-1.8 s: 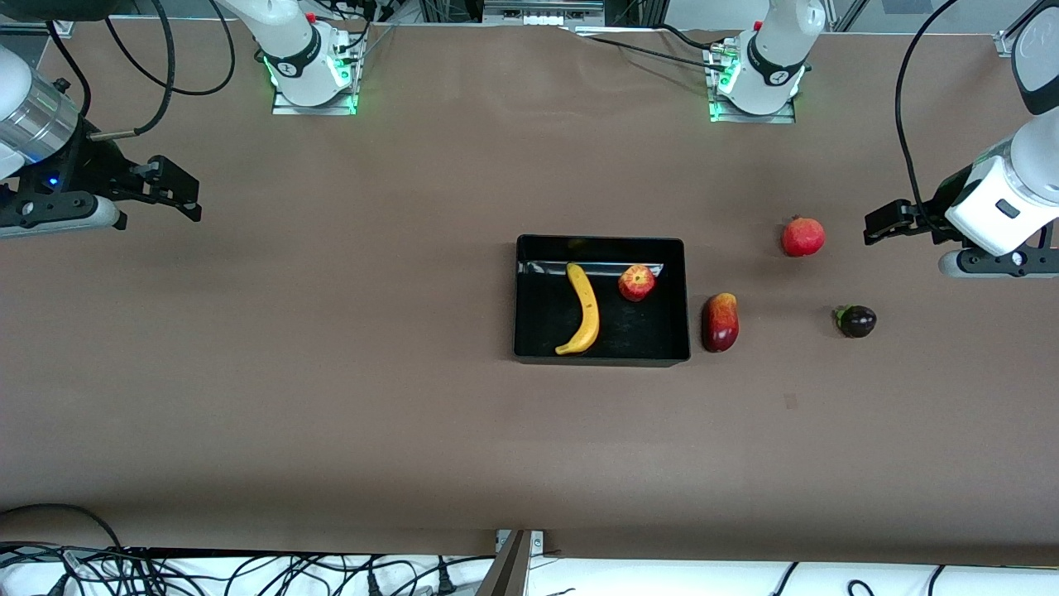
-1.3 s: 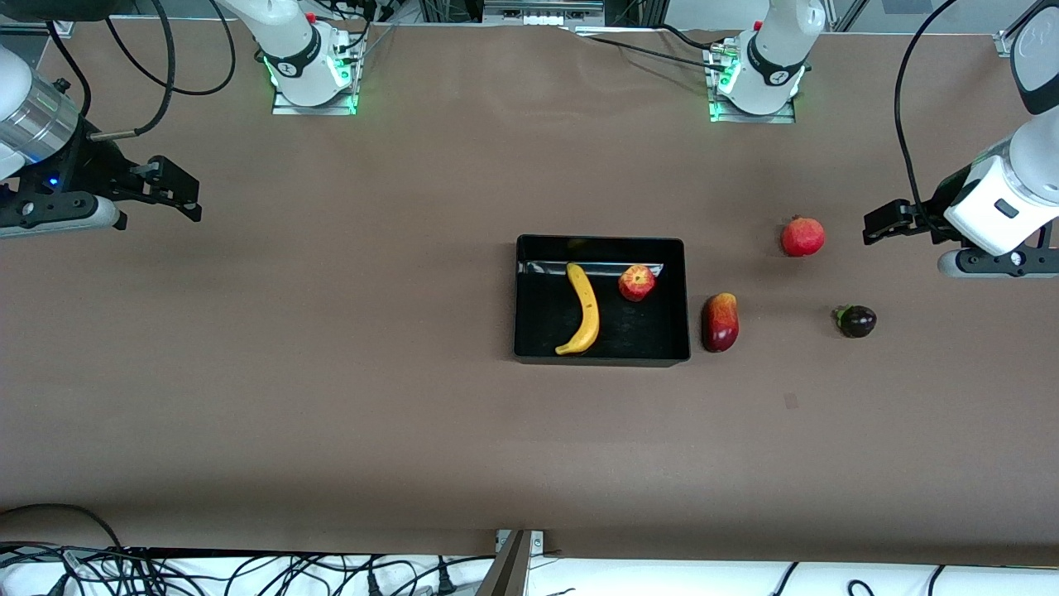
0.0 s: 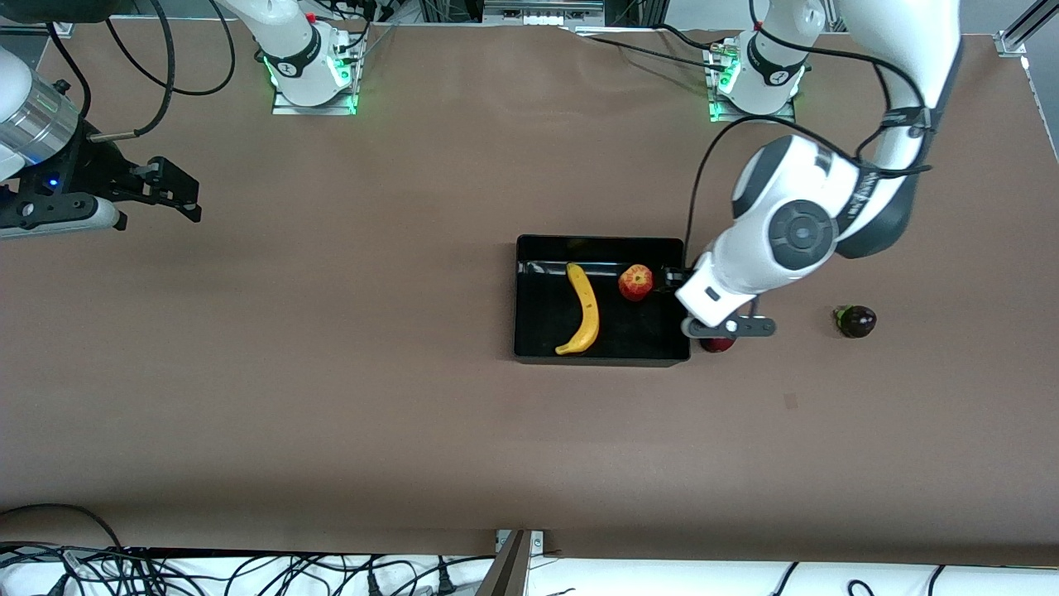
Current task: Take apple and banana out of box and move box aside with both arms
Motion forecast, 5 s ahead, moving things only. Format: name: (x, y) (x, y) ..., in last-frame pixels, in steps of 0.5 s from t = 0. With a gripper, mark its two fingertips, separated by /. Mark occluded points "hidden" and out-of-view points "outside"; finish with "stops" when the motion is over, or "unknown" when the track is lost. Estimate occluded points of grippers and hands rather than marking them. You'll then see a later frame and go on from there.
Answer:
red-yellow apple: (637, 281) hidden hidden hidden hidden (761, 262) (747, 260) (738, 258) hidden (738, 258) (738, 258)
robot's left gripper: (662, 287)/(712, 286) (624, 279)/(670, 282) (614, 283)/(657, 286) (618, 284)/(651, 286) (697, 277)/(735, 277) (734, 259)/(769, 265) (721, 256)/(755, 262) (729, 267)/(777, 275) (614, 274)/(663, 276) (568, 295)/(612, 293) (555, 297)/(596, 294)

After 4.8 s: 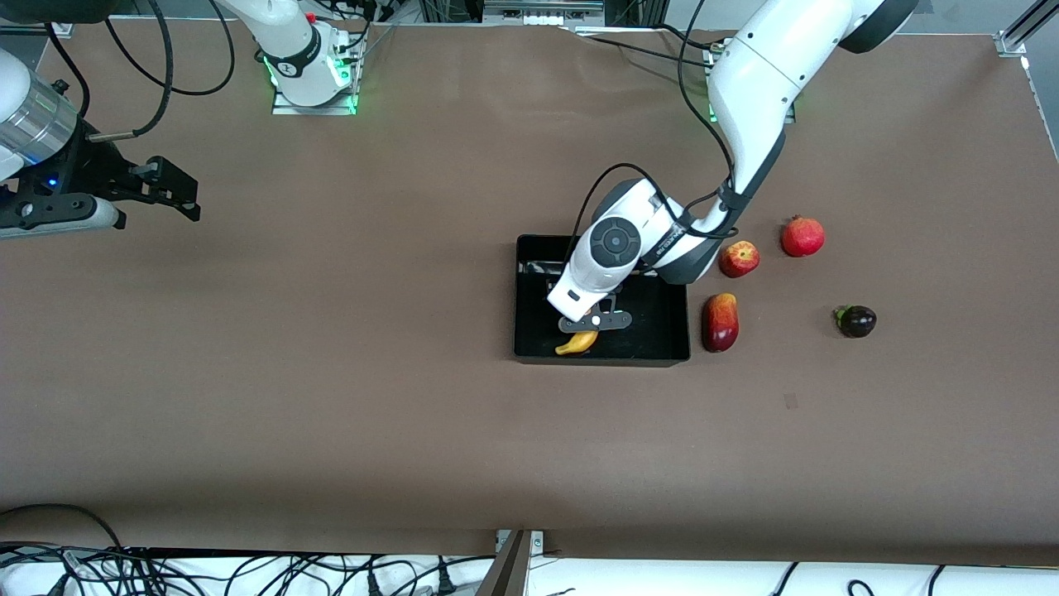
yellow banana: (582, 310) (604, 309) (625, 308) (680, 316) (795, 339) (789, 341) stops
black rectangular box: (601, 300) (601, 300) (601, 300) (601, 300) (601, 300) (601, 300) (601, 300) (596, 305) (588, 312) (539, 314) (444, 310)
robot's left gripper: (554, 297)/(596, 293) (562, 298)/(589, 295) (588, 294)/(604, 292) (688, 304)/(707, 301) (806, 331)/(824, 331) (789, 332)/(809, 334) (823, 343)/(875, 346) (865, 331)/(927, 333) (895, 268)/(959, 264) stops
robot's right gripper: (127, 223)/(194, 215) (127, 223)/(194, 215) (127, 223)/(194, 215) (136, 223)/(204, 214) (228, 254)/(286, 240) (358, 260)/(412, 254) (465, 271)/(512, 274) (495, 281)/(533, 284) (509, 292)/(514, 292) (449, 306)/(452, 306) (312, 313)/(315, 313)

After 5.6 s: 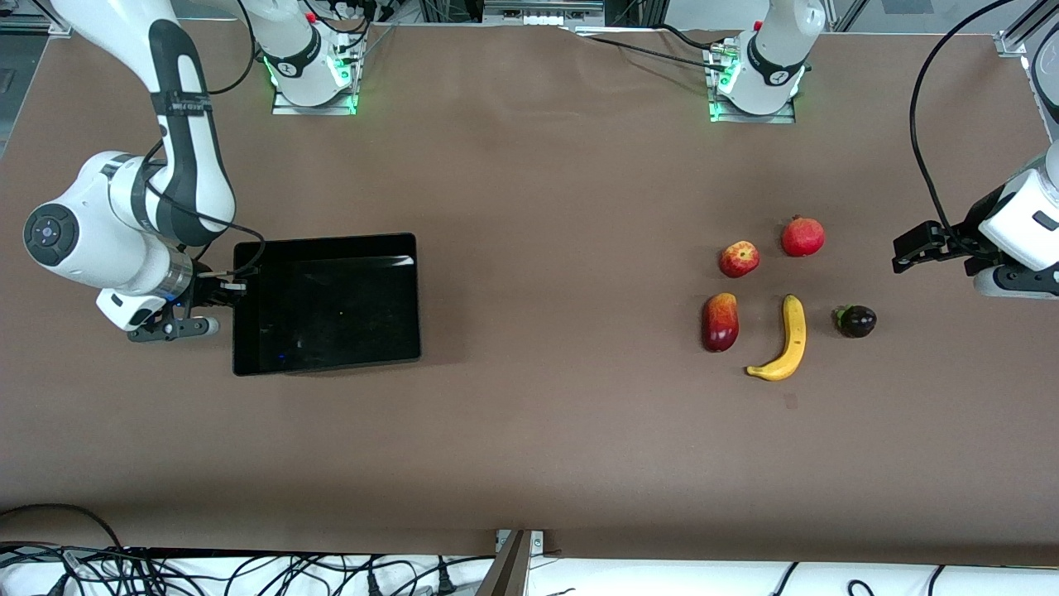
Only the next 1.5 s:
robot's right gripper: (239, 303)/(242, 303) (245, 294)/(249, 294) (225, 308)/(261, 303) (196, 264)/(250, 261)

